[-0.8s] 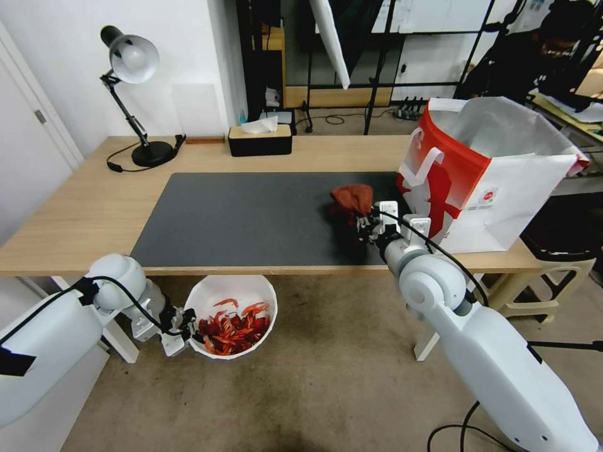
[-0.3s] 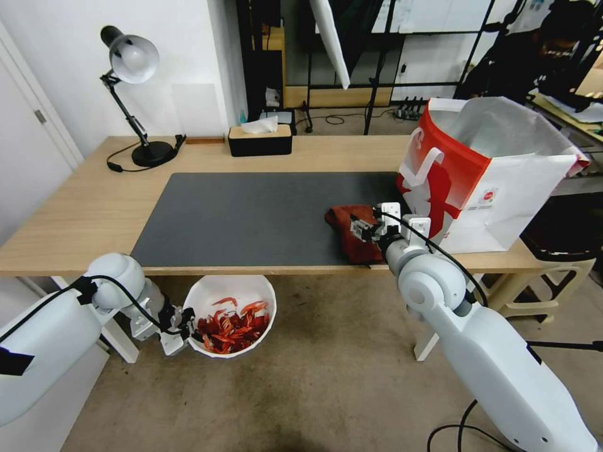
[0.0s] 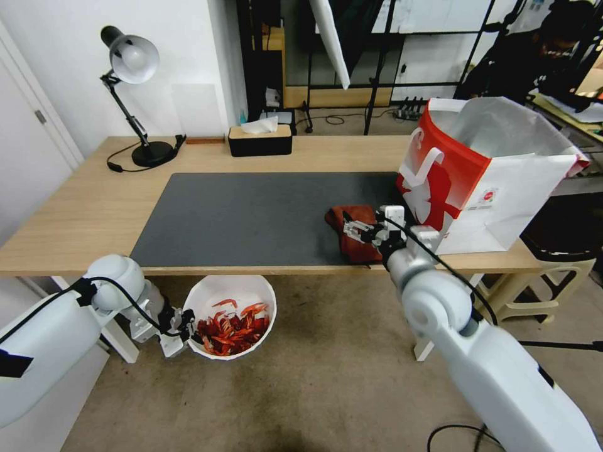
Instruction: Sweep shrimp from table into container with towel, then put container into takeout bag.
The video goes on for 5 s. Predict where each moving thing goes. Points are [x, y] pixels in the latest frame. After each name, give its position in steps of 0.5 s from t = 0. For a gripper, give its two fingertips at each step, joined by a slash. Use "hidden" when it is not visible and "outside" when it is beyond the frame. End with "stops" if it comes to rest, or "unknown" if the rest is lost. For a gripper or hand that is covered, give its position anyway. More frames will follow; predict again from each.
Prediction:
white container of shrimp: [230, 315] [223, 315] [227, 338] [232, 355] [244, 333] [260, 269] [275, 205] [321, 168] [377, 134] [428, 98] [466, 75]
robot's left gripper: [200, 342]/[200, 342] [194, 344]/[194, 344] [193, 355]/[193, 356] [195, 385]/[195, 385] [212, 363]/[212, 363] [237, 293]/[237, 293] [261, 255]/[261, 255] [295, 223]/[295, 223] [332, 202]/[332, 202] [397, 146]/[397, 146] [442, 131]/[442, 132]
robot's right gripper: [382, 212]/[345, 212] [412, 228]/[369, 232] [431, 276]/[386, 281] [414, 293]/[370, 299] [411, 295]/[368, 302] [419, 297]/[375, 304] [415, 294]/[372, 301] [418, 298]/[374, 304] [427, 301]/[382, 306] stops

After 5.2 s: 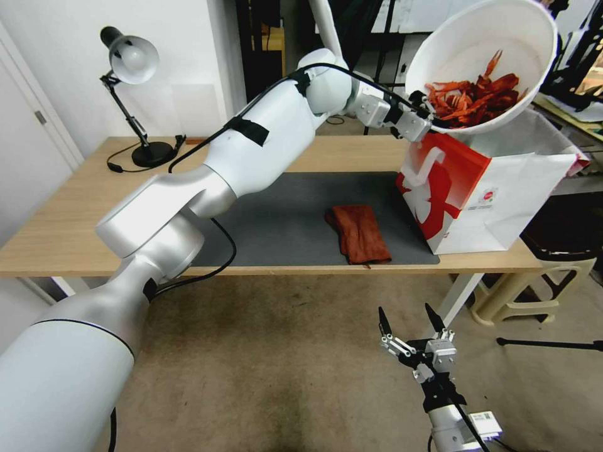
white container of shrimp: [481, 66] [490, 68] [497, 79] [497, 109] hidden hidden hidden hidden hidden hidden hidden
robot's left gripper: [446, 128]/[446, 128] [463, 130]/[463, 131] [453, 141]/[452, 141] [458, 135]/[447, 146] [485, 109]/[451, 147] [494, 78]/[490, 134] [442, 112]/[475, 147] [351, 149]/[392, 168] [253, 203]/[295, 217] [215, 244]/[260, 254] [206, 263]/[252, 269]
robot's right gripper: [426, 306]/[382, 309] [430, 306]/[385, 309] [436, 305]/[391, 308] [435, 304]/[390, 307] [431, 306]/[387, 309] [428, 307]/[383, 310] [425, 305]/[380, 309] [425, 300]/[380, 304] [420, 291]/[374, 297] [412, 281]/[366, 287] [421, 277]/[374, 282]

